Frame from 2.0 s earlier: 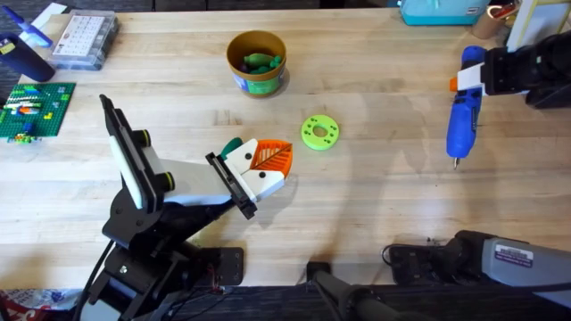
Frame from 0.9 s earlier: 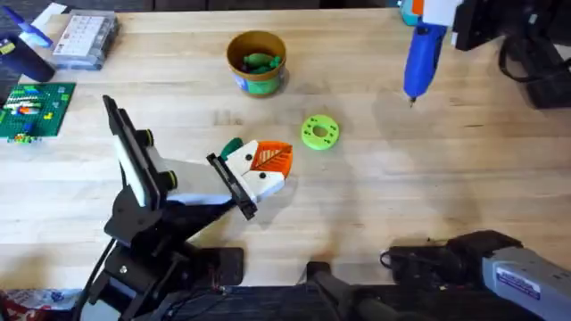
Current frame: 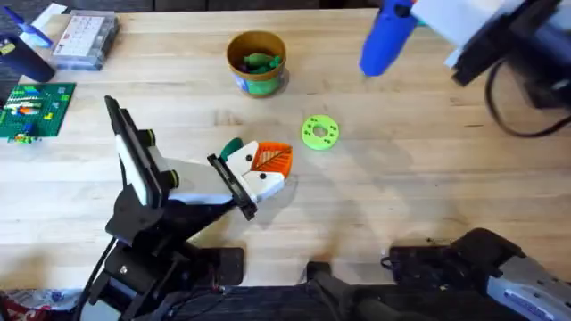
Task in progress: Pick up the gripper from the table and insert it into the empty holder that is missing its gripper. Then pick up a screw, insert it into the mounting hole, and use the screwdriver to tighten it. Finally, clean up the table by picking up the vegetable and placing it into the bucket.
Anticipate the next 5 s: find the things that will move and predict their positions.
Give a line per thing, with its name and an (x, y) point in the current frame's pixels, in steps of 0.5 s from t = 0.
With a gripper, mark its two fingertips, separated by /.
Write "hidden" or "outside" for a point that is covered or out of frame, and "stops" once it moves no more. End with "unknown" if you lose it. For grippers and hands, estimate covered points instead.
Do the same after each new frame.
blue electric screwdriver: (399, 8) (356, 21) (324, 28) (307, 32) (281, 51) (260, 63) (249, 67) (250, 70) (249, 71) (247, 72) (244, 74)
robot's right gripper: outside outside outside outside (267, 2)/outside (241, 31)/(243, 27) (230, 41)/(231, 38) (230, 48)/(232, 45) (230, 50)/(232, 47) (227, 51)/(229, 48) (226, 54)/(227, 51)

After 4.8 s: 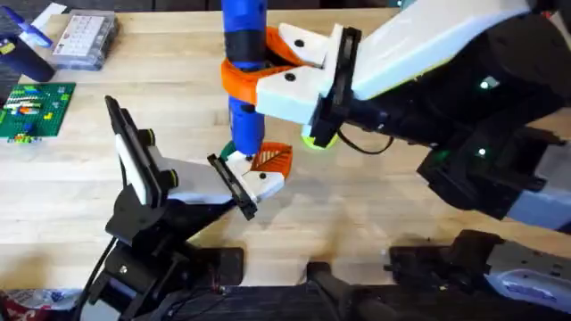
blue electric screwdriver: (245, 72) (241, 76) (273, 28) (300, 4) (311, 10) (316, 16) (328, 29) (339, 41) (352, 57) (366, 78) (380, 100)
robot's right gripper: (226, 53)/(228, 50) (222, 53)/(224, 50) outside outside outside outside outside outside (358, 46)/(360, 44) (379, 65)/(381, 63) (370, 98)/(370, 96)

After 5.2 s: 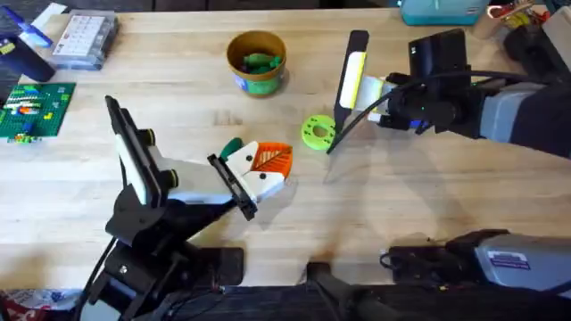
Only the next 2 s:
robot's right gripper: (370, 102)/(370, 100) (376, 116)/(376, 114) (370, 113)/(371, 104) (367, 126)/(370, 87) (360, 109)/(378, 59)

